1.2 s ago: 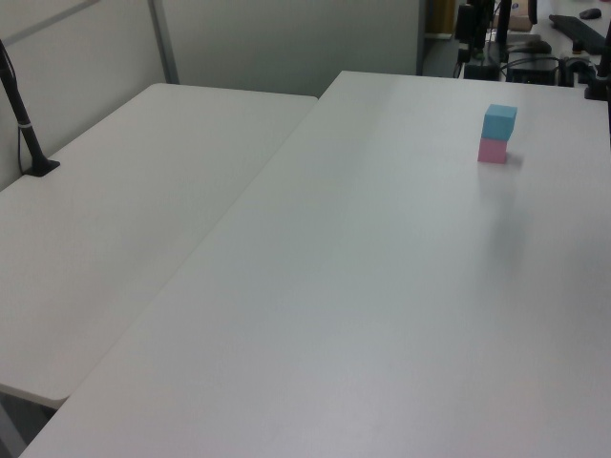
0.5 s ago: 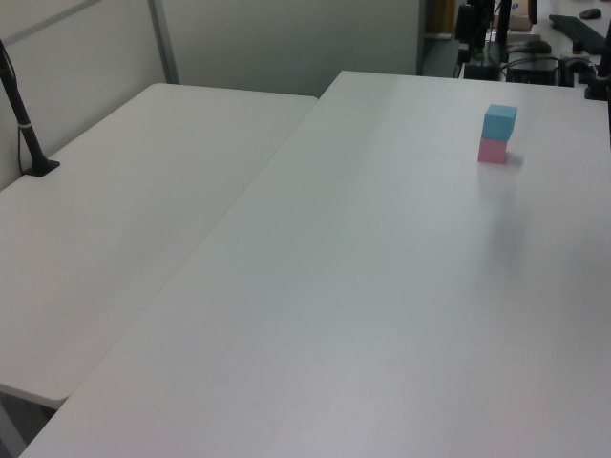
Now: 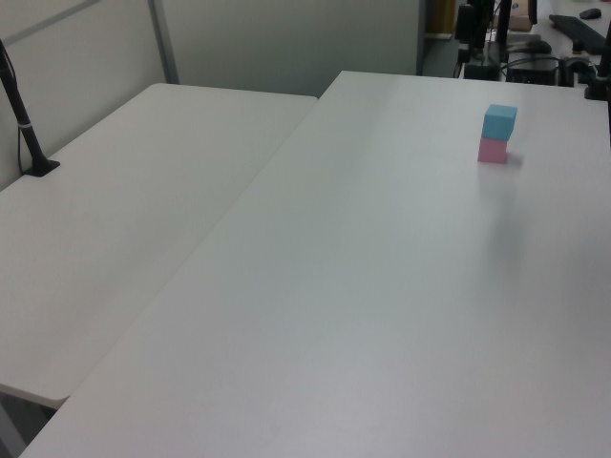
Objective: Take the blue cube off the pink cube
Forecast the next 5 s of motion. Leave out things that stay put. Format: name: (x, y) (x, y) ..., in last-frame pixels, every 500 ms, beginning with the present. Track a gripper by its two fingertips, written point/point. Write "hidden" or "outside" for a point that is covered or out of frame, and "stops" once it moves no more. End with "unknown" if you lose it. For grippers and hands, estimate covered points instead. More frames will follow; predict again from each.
blue cube: (499, 122) (499, 122) (499, 122) (499, 122) (499, 122) (499, 123) (499, 120) (499, 99) (506, 94) (505, 106) (497, 115)
gripper: (479, 48)/(466, 61) (482, 44)/(473, 57) (502, 49)/(505, 64) (507, 72)/(505, 89) (500, 99)/(493, 116) (504, 102)/(495, 119) (500, 114)/(495, 124) (496, 89)/(492, 99) (507, 85)/(504, 96) (506, 101)/(503, 111) (502, 96)/(497, 112)

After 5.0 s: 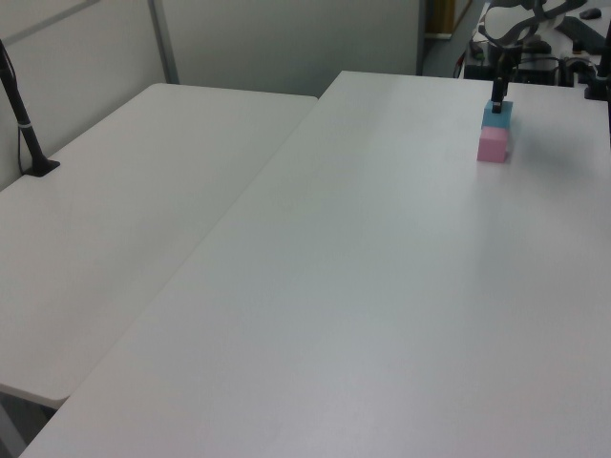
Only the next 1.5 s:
gripper: (502, 96)/(497, 112) (499, 73)/(491, 86) (503, 41)/(482, 48) (481, 35)/(460, 43)

